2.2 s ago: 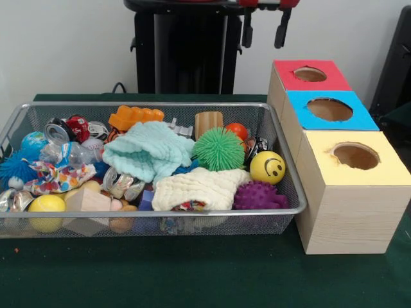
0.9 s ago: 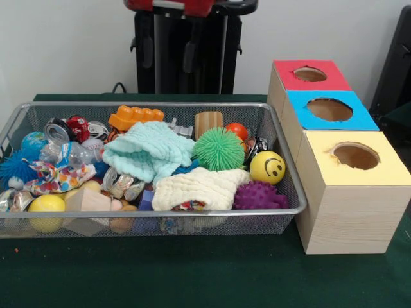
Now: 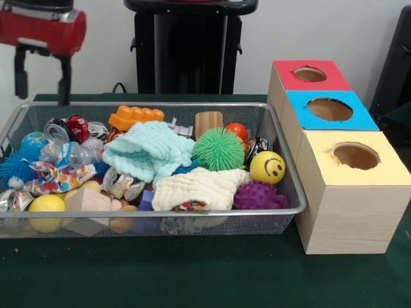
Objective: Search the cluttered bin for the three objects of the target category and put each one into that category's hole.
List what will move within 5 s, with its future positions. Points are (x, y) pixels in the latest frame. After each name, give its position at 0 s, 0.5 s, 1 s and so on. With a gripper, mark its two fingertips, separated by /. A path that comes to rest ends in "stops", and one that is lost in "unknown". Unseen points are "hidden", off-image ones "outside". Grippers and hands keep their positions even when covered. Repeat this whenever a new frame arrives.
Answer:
gripper: (54, 103)/(23, 98) (12, 130)/outside (32, 141)/(0, 137) (68, 153)/(35, 150) (103, 175)/(73, 174) (101, 186)/(73, 185) (81, 184)/(54, 181) (68, 178)/(42, 175) (65, 187)/(41, 183) (53, 187)/(53, 187) (54, 190)/(54, 190)

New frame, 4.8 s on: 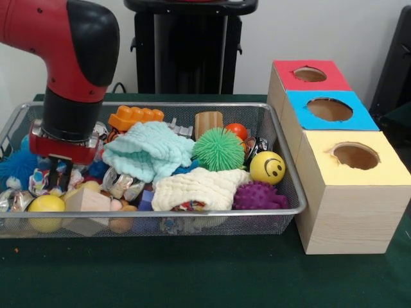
colorful dotted candy wrapper: (55, 182) (67, 173) (76, 160) (112, 147) (153, 138) (198, 128) (251, 114) (323, 106) (363, 109) (342, 128) (344, 132)
gripper: (53, 190)/(53, 190) (63, 179)/(63, 179) (74, 165)/(74, 165) (107, 152)/(107, 152) (152, 144)/(152, 144) (193, 134)/(193, 134) (251, 119)/(251, 119) (336, 110)/(336, 110) (368, 115)/(368, 115) (340, 135)/(340, 135) (343, 137)/(343, 137)

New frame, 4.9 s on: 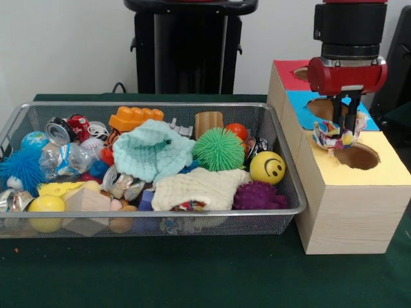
colorful dotted candy wrapper: (340, 133) (362, 130) (370, 148) (368, 155) (363, 157) (358, 155) (353, 156) (353, 158) hidden hidden hidden
gripper: (341, 138)/(341, 138) (363, 136)/(363, 136) (372, 155)/(372, 155) (371, 162)/(371, 162) (365, 165)/(365, 165) (351, 165)/(351, 165) (340, 166)/(340, 166) (338, 173)/(338, 173) (332, 192)/(332, 192) (333, 193)/(333, 193) (334, 188)/(334, 188)

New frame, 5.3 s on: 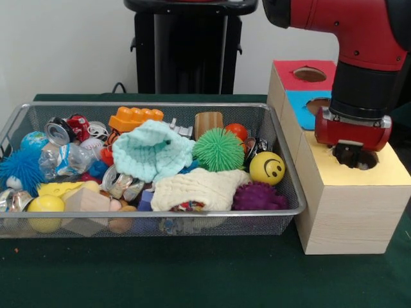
colorful dotted candy wrapper: (355, 169) (355, 160) (356, 153) (357, 153) (358, 150) hidden hidden hidden hidden hidden hidden
gripper: (336, 185)/(336, 185) (337, 170)/(337, 170) (339, 160)/(339, 160) (360, 161)/(337, 158) (361, 157)/(338, 154) (340, 143)/(340, 143) (327, 130)/(327, 130) (295, 124)/(295, 124) (244, 125)/(244, 125) (197, 131)/(197, 131) (173, 154)/(173, 154)

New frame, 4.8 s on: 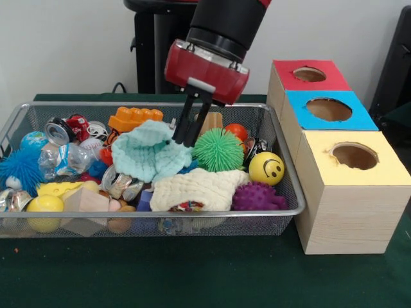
cream cloth: (199, 189) (199, 189) (197, 191) (193, 192) (189, 193) (187, 196) (192, 195) (218, 191) (245, 184) (259, 168) (253, 157)
yellow smiley ball: (267, 167) (267, 167) (267, 167) (267, 167) (267, 167) (266, 171) (266, 170) (266, 165) (266, 157) hidden hidden
wooden cube: (87, 211) (87, 211) (87, 211) (87, 211) (84, 211) (82, 212) (85, 212) (98, 213) (101, 213) stops
violet plastic block: (146, 210) (146, 210) (146, 210) (144, 212) (140, 214) (135, 211) (142, 210) (184, 202) (215, 197) (204, 201) (204, 201)
brown toy monkey: (122, 216) (122, 216) (122, 216) (122, 216) (119, 216) (117, 219) (127, 218) (164, 219) (191, 216) (176, 216) (176, 216)
gripper: (179, 142)/(179, 142) (172, 174)/(172, 174) (173, 189)/(151, 179) (158, 197)/(136, 186) (144, 204)/(121, 193) (133, 230)/(110, 222) (141, 229)/(120, 225) (191, 224)/(169, 223) (256, 209)/(231, 211) (286, 180)/(262, 182) (270, 163)/(247, 161)

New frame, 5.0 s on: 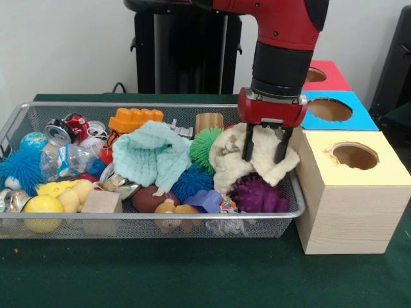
cream cloth: (253, 157) (221, 144) (204, 129) (214, 151) (225, 158) stops
green spiky ball: (214, 150) (196, 141) (183, 134) (191, 136) (197, 135) stops
yellow smiley ball: hidden (246, 139) (240, 141) (240, 154) hidden hidden hidden hidden hidden hidden hidden
gripper: (270, 163)/(247, 161) (227, 152)/(206, 145) (207, 140)/(188, 130) (199, 158)/(176, 148) (206, 140)/(180, 130) (211, 162)/(186, 154) (239, 180)/(214, 175) (270, 182)/(244, 179) (292, 191)/(265, 189) (282, 202)/(255, 199) (263, 223)/(236, 219)

